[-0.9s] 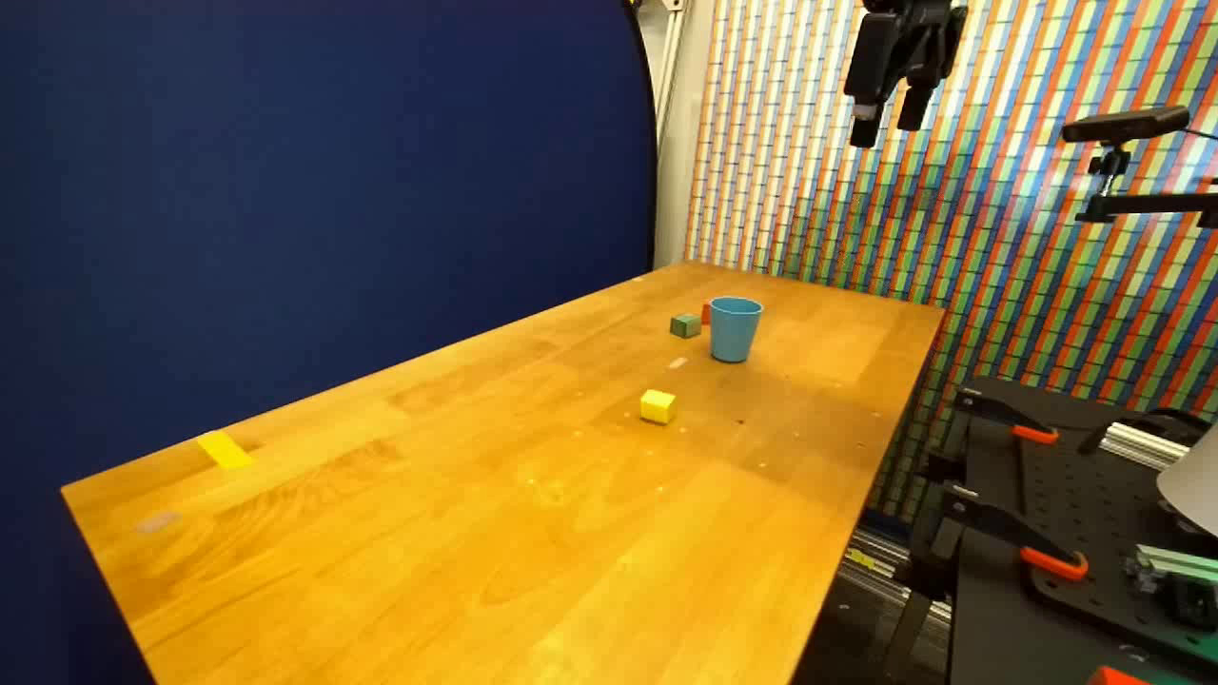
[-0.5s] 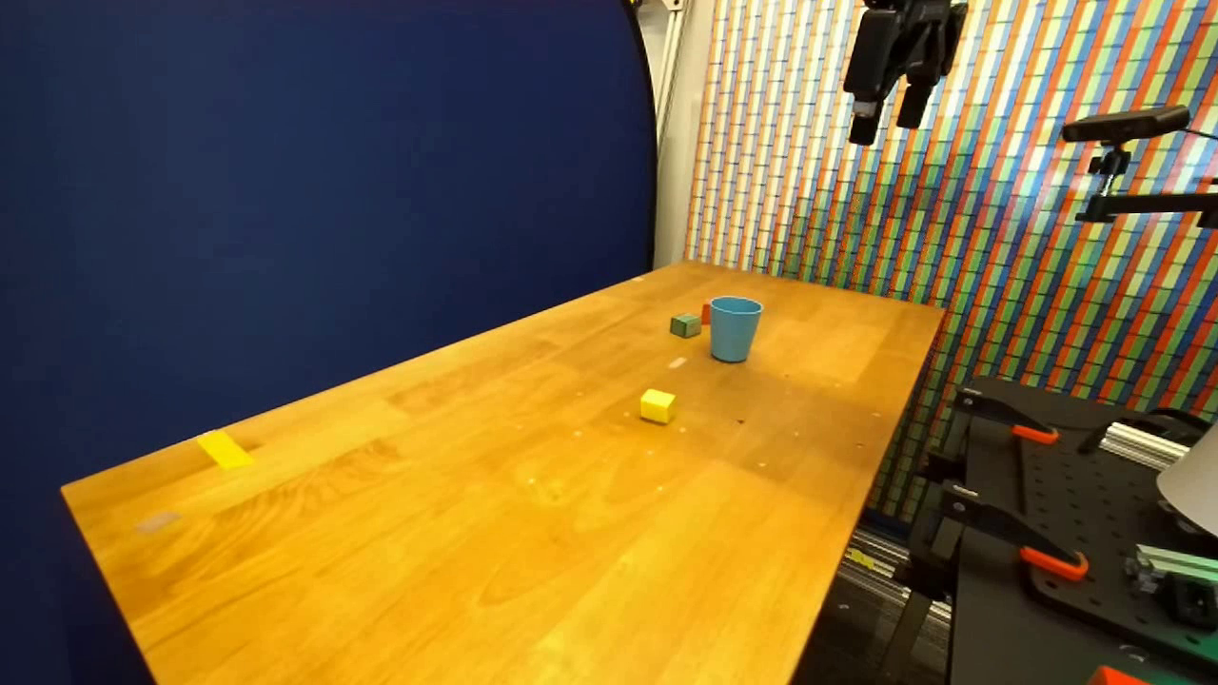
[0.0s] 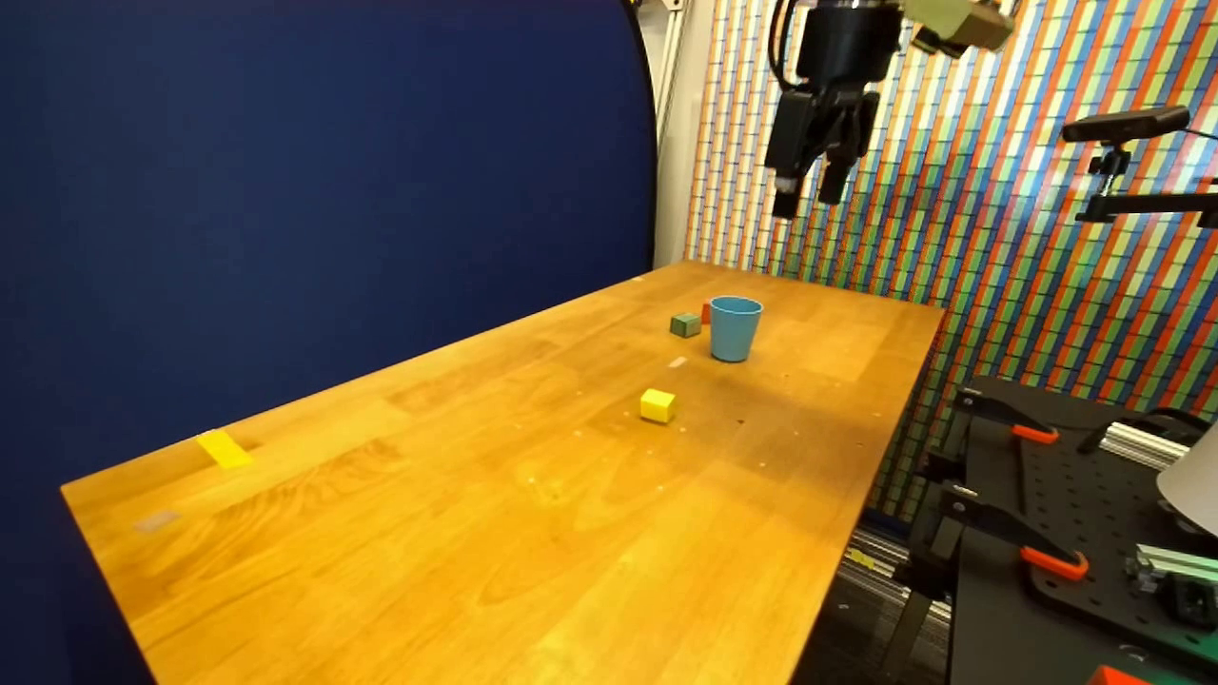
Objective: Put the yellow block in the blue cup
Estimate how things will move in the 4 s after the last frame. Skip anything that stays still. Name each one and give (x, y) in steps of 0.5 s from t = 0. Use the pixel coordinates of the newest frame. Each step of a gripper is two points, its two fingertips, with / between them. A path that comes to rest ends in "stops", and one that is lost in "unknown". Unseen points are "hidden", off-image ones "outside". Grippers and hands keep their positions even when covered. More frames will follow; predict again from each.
yellow block: (657, 405) (657, 405) (657, 405) (657, 405) (660, 404) (678, 358) (705, 282) (738, 255) hidden
gripper: (826, 202)/(785, 217) (736, 309)/(695, 331) (666, 361)/(626, 383) (667, 377)/(626, 399) (681, 391)/(645, 411) (673, 387)/(657, 396) (703, 276)/(685, 279) (745, 252)/(726, 255) (768, 267)/(725, 275)

